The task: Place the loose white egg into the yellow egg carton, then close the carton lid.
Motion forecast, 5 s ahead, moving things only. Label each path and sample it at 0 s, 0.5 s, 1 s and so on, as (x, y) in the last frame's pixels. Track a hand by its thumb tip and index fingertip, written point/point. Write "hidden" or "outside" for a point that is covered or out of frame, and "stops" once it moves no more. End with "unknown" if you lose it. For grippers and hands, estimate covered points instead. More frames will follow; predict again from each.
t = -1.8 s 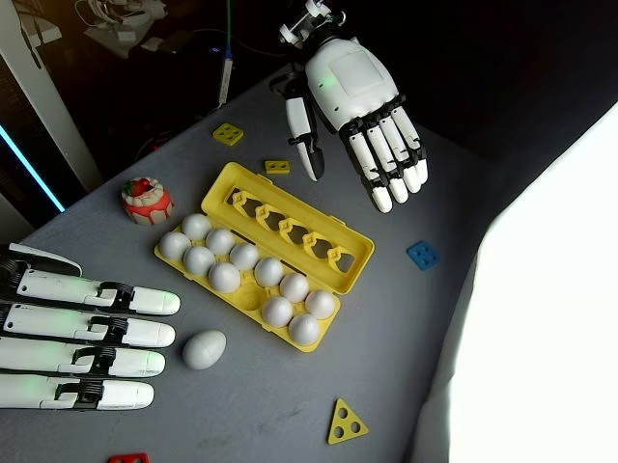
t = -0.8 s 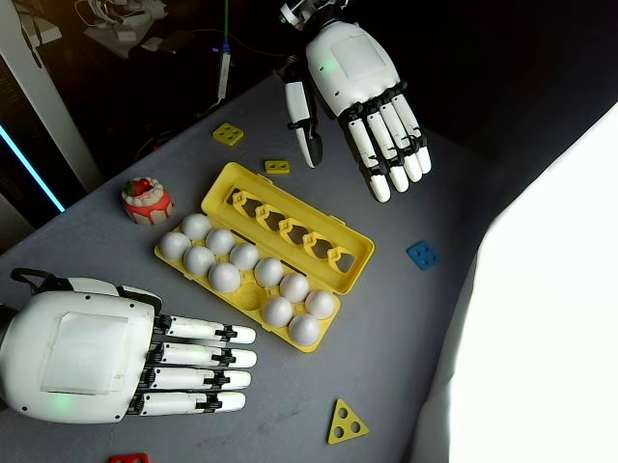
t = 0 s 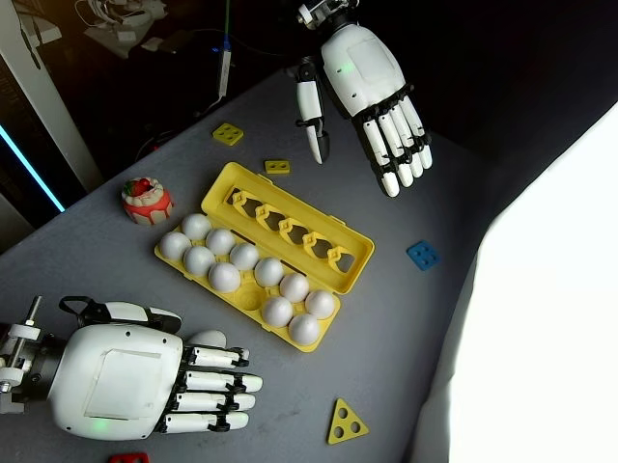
white egg: (204, 349) (204, 349) (204, 349) (203, 348) (206, 349) (207, 351) (211, 344) (222, 324) (235, 301) (248, 279) (254, 272)
left robot hand: (181, 324)/(246, 358) (193, 332)/(254, 363) (195, 334)/(256, 367) (194, 334)/(251, 366) (197, 334)/(246, 364) (197, 335)/(244, 364) (200, 328)/(247, 357) (210, 308)/(258, 335) (221, 285)/(270, 309) (232, 262)/(282, 284) (240, 255)/(288, 276)
right robot hand: (322, 163)/(394, 196) (324, 159)/(401, 190) (321, 159)/(397, 190) (316, 161)/(389, 193) (312, 162)/(382, 195) (305, 164)/(373, 197) (305, 165)/(372, 199) stops

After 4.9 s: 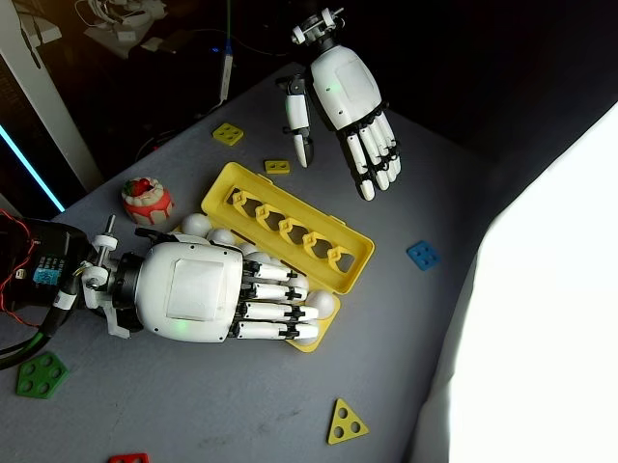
white egg: (254, 272) (252, 270) (256, 271) (252, 286) (250, 294) stops
left robot hand: (239, 256)/(288, 277) (241, 255)/(287, 275) (245, 255)/(293, 275) (248, 252)/(311, 280) (238, 265)/(315, 307) (190, 281)/(275, 338) (133, 272)/(225, 339) (110, 276)/(209, 354) (110, 255)/(210, 316) (111, 248)/(212, 311) (111, 249)/(212, 311)
right robot hand: (304, 167)/(369, 200) (301, 167)/(367, 201) (297, 167)/(363, 202) (296, 167)/(361, 203) (293, 168)/(357, 204) (287, 169)/(351, 205) (284, 171)/(342, 206) (285, 175)/(331, 210) (280, 182)/(323, 218) (286, 183)/(326, 216) (291, 183)/(326, 214)

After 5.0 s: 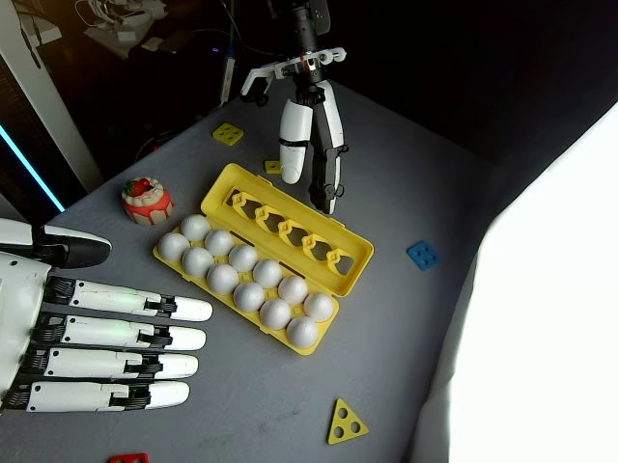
white egg: (248, 296) (241, 303) (233, 310) (232, 312) (232, 312) (232, 312) (227, 315) (221, 319) (219, 320) (219, 320) (214, 323)
yellow egg carton: (263, 258) (260, 266) (257, 273) (257, 275) (258, 276) (258, 276) (255, 279) (253, 283) (253, 286) stops
right robot hand: (291, 183)/(326, 214) (286, 187)/(322, 221) (281, 191)/(318, 228) (288, 193)/(328, 230) (295, 195)/(336, 231) (291, 203)/(323, 231) (291, 205)/(324, 238) (291, 208)/(326, 245) (285, 208)/(324, 250) (299, 209)/(336, 245) (303, 213)/(335, 246)

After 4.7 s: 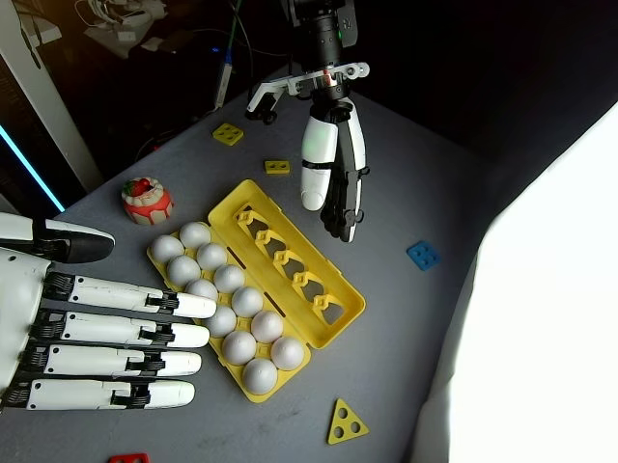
white egg: (219, 320) (211, 325) (203, 329) (201, 330) stops
yellow egg carton: (254, 287) (248, 291) (242, 296) (240, 297) (238, 299) (229, 303) (219, 310) (210, 316) (204, 320) stops
left robot hand: (115, 244)/(216, 308) (115, 243)/(217, 306) (116, 242)/(217, 305) (116, 243)/(217, 305) (116, 244)/(216, 306) (116, 243)/(217, 306) (107, 247)/(211, 323) (85, 257)/(192, 384) (67, 265)/(176, 451) stops
right robot hand: (312, 209)/(345, 241) (297, 216)/(328, 250) (282, 223)/(312, 258) (278, 220)/(313, 263) (274, 218)/(314, 267) (228, 210)/(277, 271) (163, 201)/(223, 273) (106, 198)/(172, 272) (88, 202)/(150, 274) (113, 205)/(179, 278) (215, 207)/(281, 266)

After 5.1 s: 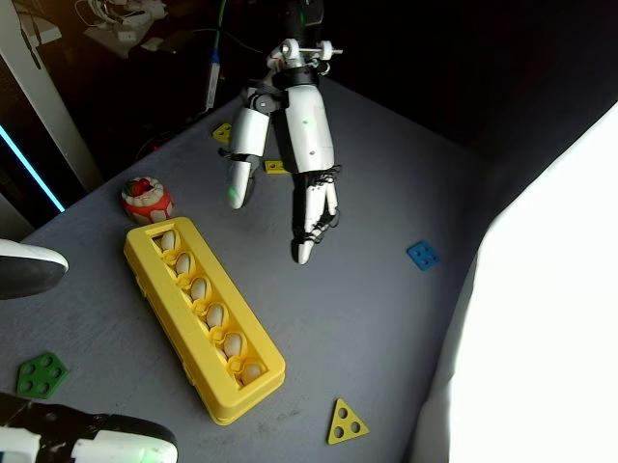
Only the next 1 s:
left robot hand: (68, 266)/(177, 452) (70, 269)/(154, 394) (79, 278)/(110, 354)
right robot hand: (236, 207)/(301, 263) (294, 179)/(352, 224) (319, 168)/(358, 203)

